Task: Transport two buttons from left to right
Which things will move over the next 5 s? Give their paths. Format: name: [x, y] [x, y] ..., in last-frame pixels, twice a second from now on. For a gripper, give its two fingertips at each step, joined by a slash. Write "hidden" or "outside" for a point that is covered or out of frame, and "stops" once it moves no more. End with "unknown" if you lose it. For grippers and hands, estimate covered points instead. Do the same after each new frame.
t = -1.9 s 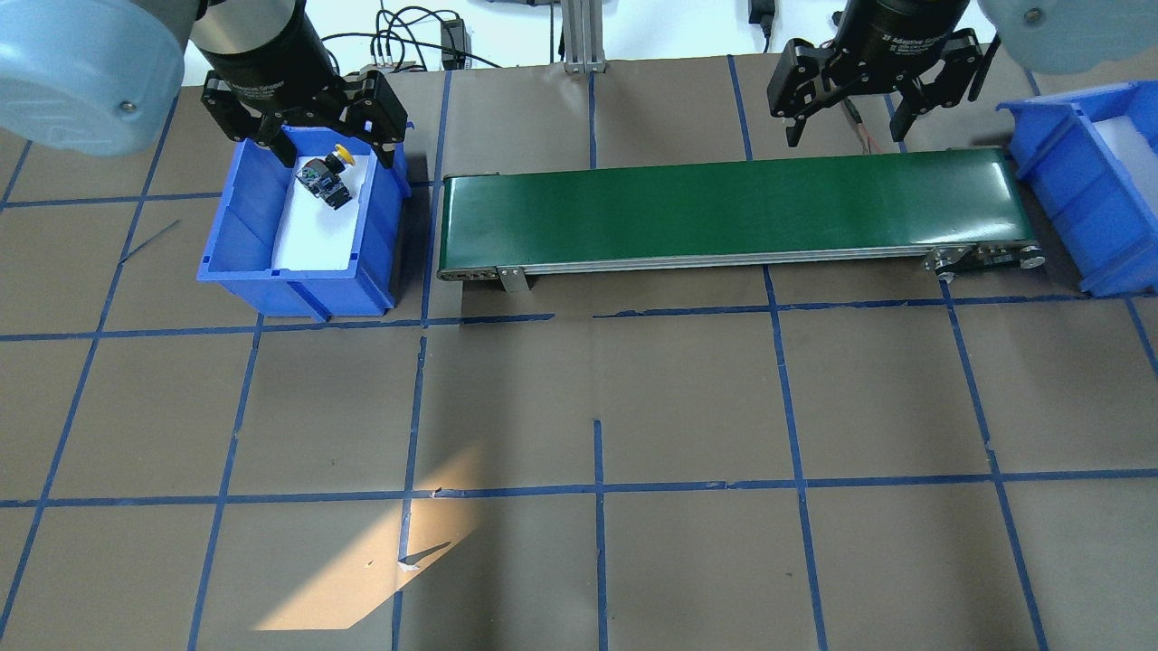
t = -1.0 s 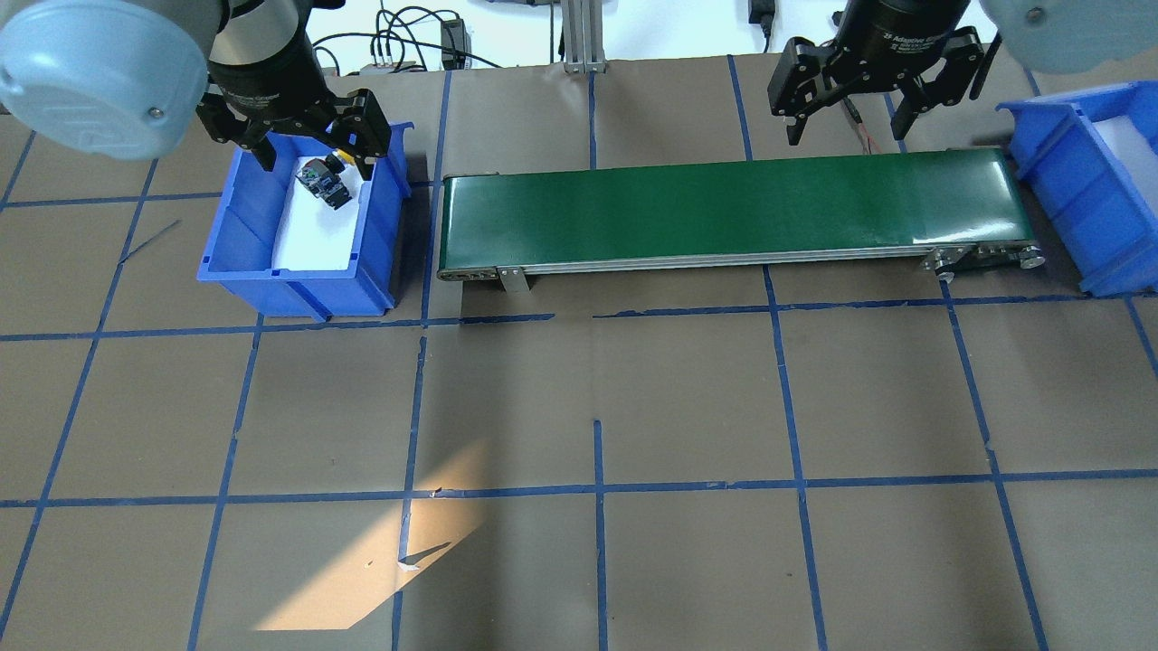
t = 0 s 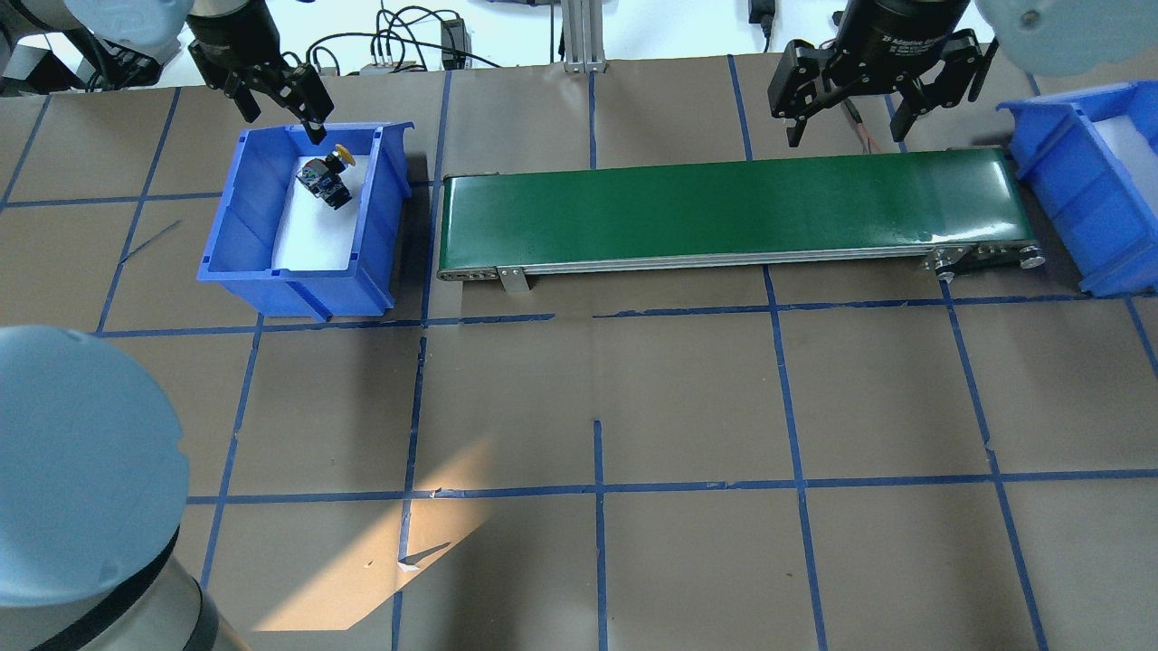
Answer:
yellow-capped push button: [324, 174] [324, 174] [324, 174] [321, 172] [316, 167] [307, 139] [408, 127] [473, 164] [534, 201] [538, 211] [548, 210]
robot's left gripper: [254, 116]/[315, 137] [267, 140]/[315, 160] [305, 152]/[350, 172] [306, 156]/[343, 174] [306, 159]/[327, 170] [294, 128]/[319, 136] [394, 120]/[424, 120] [504, 166]/[531, 161] [518, 201]/[545, 197] [512, 210]/[548, 204] [454, 155]/[518, 140]

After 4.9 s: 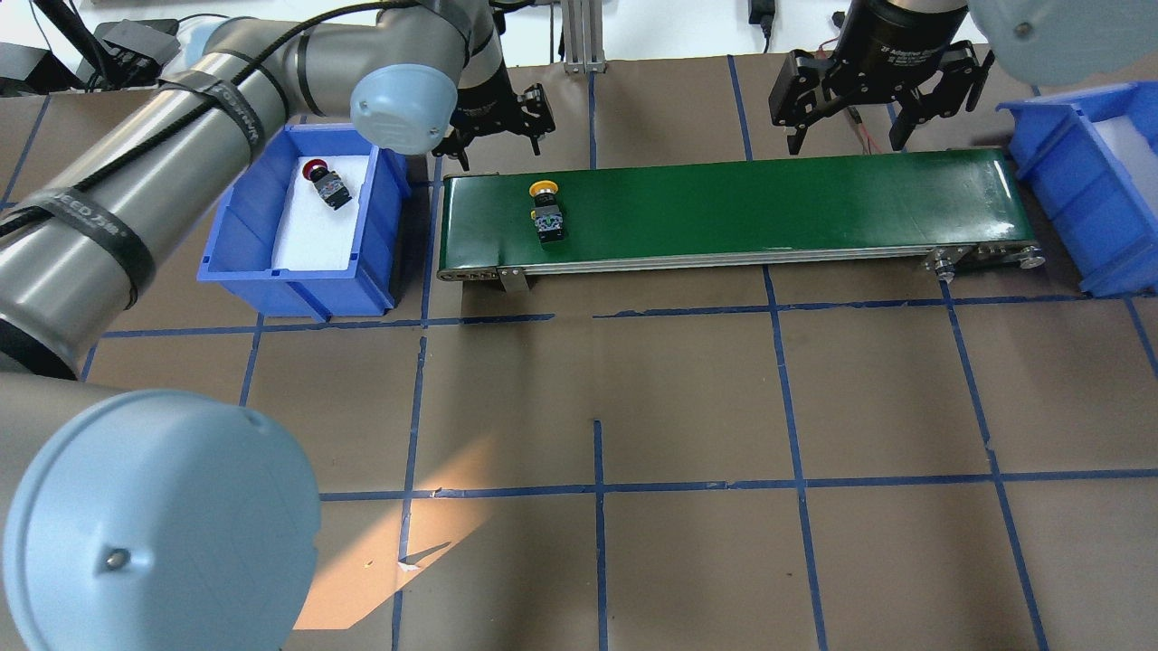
yellow-capped push button: [546, 210] [556, 210] [565, 208] [575, 208] [584, 208] [593, 208] [602, 207] [612, 206] [622, 206] [631, 206] [639, 206]
red-capped push button: [327, 183] [327, 183] [327, 183] [327, 183] [317, 167] [307, 151] [355, 151] [457, 168] [496, 194] [508, 216] [516, 219]
robot's left gripper: [467, 165]/[531, 151] [339, 127]/[403, 102] [269, 164]/[324, 130] [291, 206]/[340, 175] [302, 198]/[337, 176] [306, 179]/[328, 165] [317, 126]/[345, 112] [446, 163]/[475, 157] [486, 199]/[514, 199] [495, 218]/[523, 218] [483, 207]/[525, 207]

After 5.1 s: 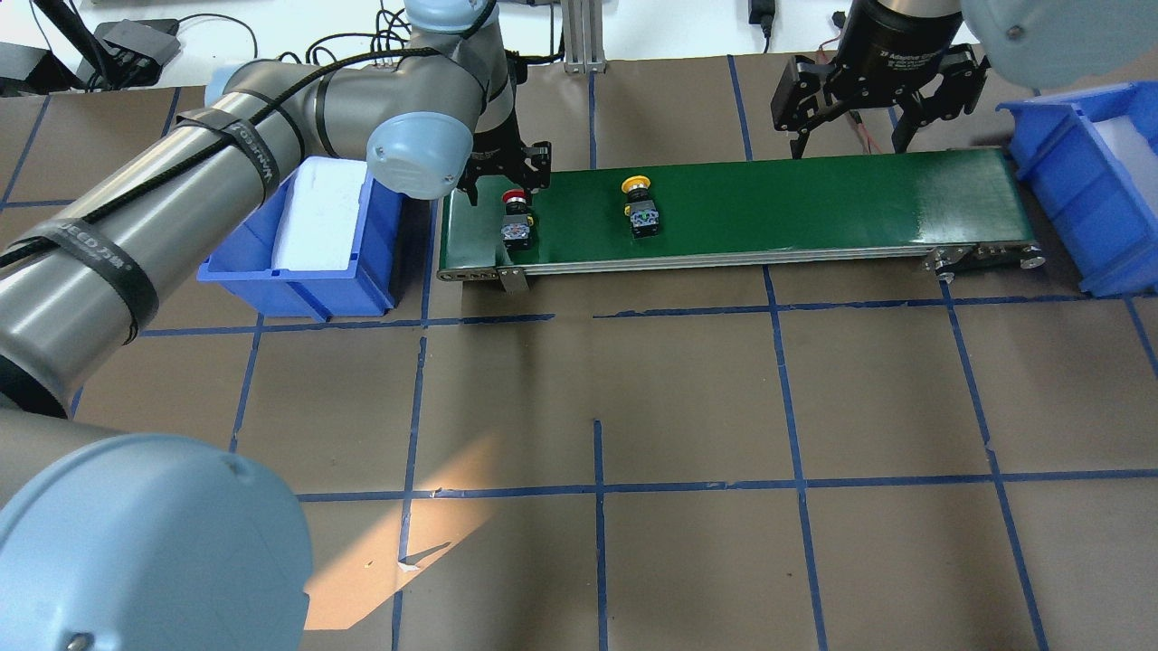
yellow-capped push button: [640, 206] [650, 205] [660, 205] [669, 204] [678, 203] [688, 203] [697, 203] [706, 203] [715, 202] [724, 201] [733, 201]
red-capped push button: [518, 219] [527, 219] [537, 219] [546, 218] [555, 217] [564, 217] [573, 216] [581, 215] [590, 215] [599, 214] [608, 213]
robot's left gripper: [476, 199]/[523, 199] [369, 166]/[449, 166] [300, 219]/[389, 222] [301, 244]/[390, 245] stops
robot's right gripper: [799, 151]/[894, 146] [805, 155]/[900, 149] [800, 161]/[892, 155] [799, 159]/[891, 153] [795, 169]/[888, 166] stops

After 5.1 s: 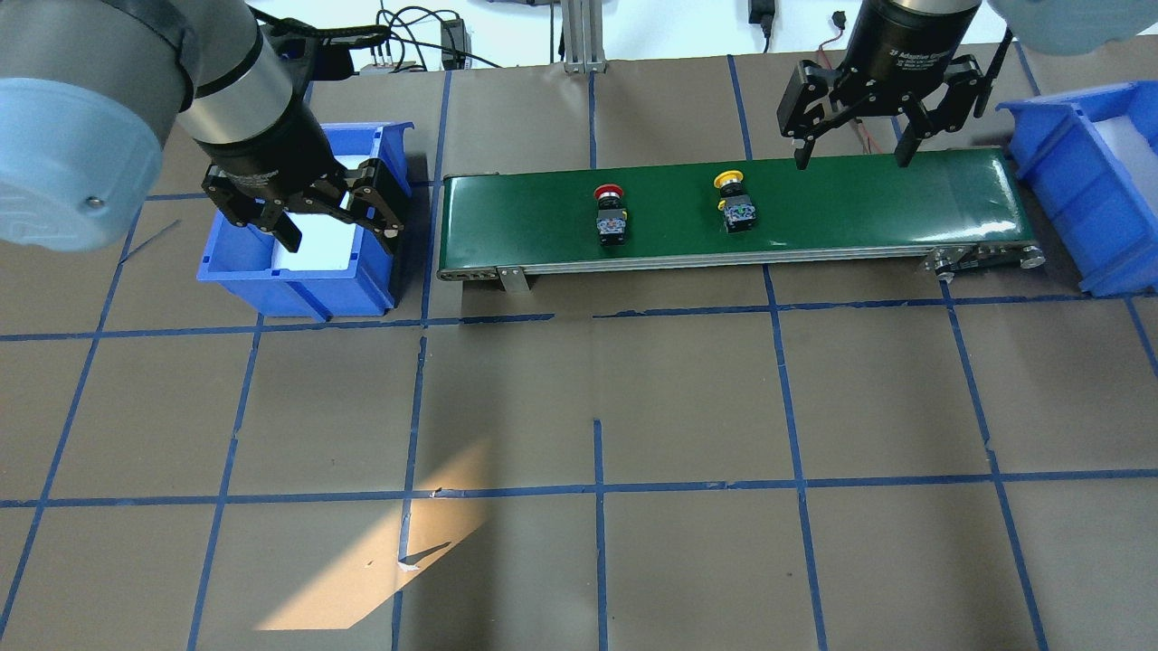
yellow-capped push button: [735, 201] [744, 201] [753, 200] [763, 199] [773, 199] [783, 199] [790, 198] [797, 198] [804, 197] [815, 185] [959, 128]
red-capped push button: [610, 213] [620, 213] [630, 213] [640, 213] [649, 212] [658, 212] [667, 211] [675, 210] [684, 210] [693, 210] [701, 210]
robot's right gripper: [803, 163]/[896, 161] [831, 118]/[914, 118] [842, 155]/[915, 151] [838, 172]/[908, 167] [828, 169]/[898, 164] [787, 178]/[855, 172] [779, 193]/[845, 186] [776, 203]/[841, 196] [783, 209]/[834, 204] [805, 198]/[833, 194] [942, 136]/[973, 129]

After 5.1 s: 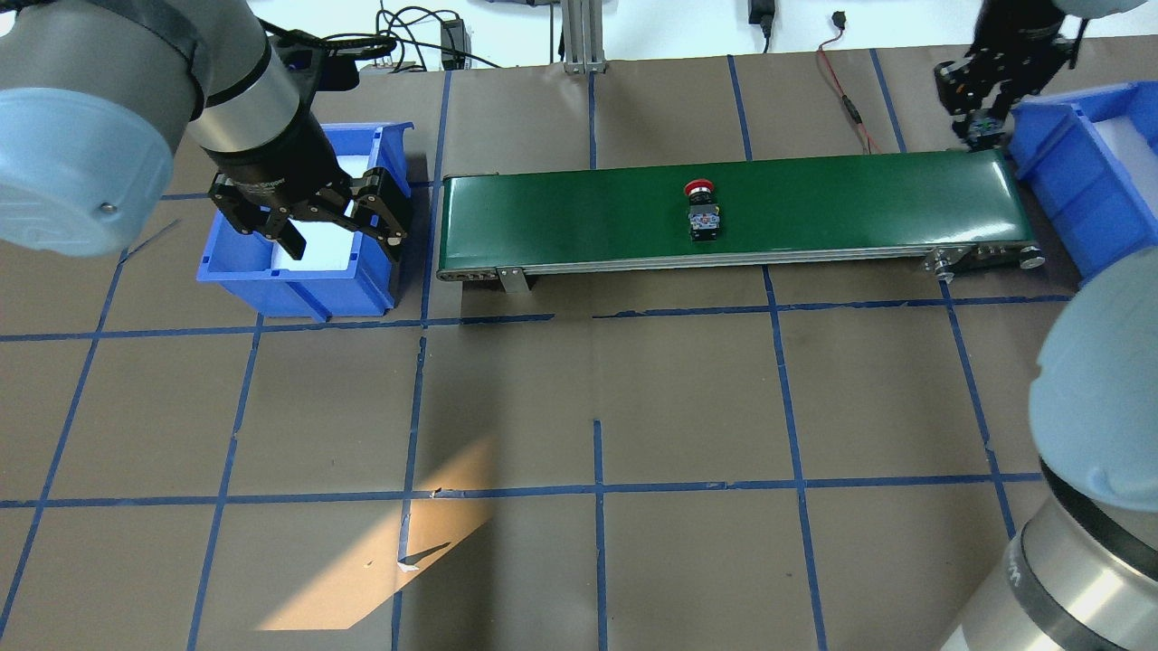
yellow-capped push button: [981, 119] hidden hidden hidden [1154, 184] stops
red-capped push button: [702, 210] [710, 209] [719, 208] [728, 208] [736, 208] [745, 207] [754, 206] [763, 206] [771, 206] [780, 205] [789, 204]
robot's right gripper: [974, 131]/[1006, 123] outside outside outside outside outside [1093, 130]/outside [924, 147]/[1001, 140] [867, 181]/[943, 177] [856, 197]/[929, 193] [852, 199]/[924, 195]

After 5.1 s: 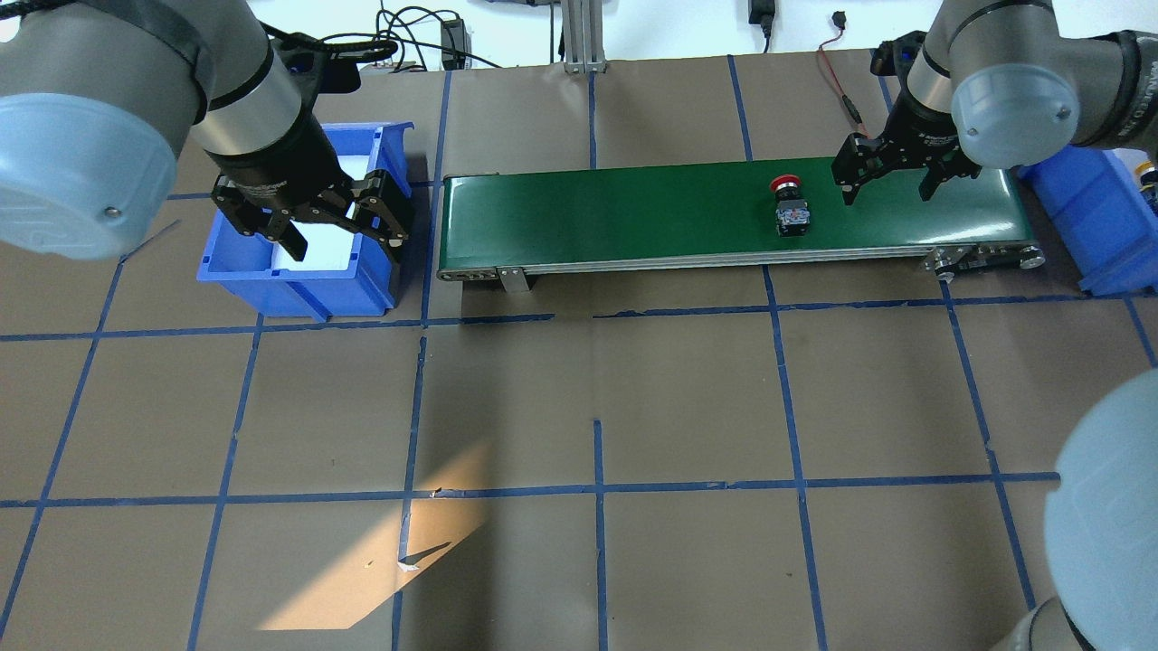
red-capped push button: [791, 204] [799, 204] [807, 204] [816, 204] [822, 203] [857, 183] [968, 152] [1133, 122] hidden hidden hidden
robot's right gripper: [852, 199]/[923, 195] [822, 188]/[892, 183] [787, 199]/[854, 192] [791, 216]/[857, 209] [799, 226]/[850, 221] [820, 213]/[849, 210] [960, 160]/[993, 152] [1153, 150]/outside outside outside [1155, 188]/outside

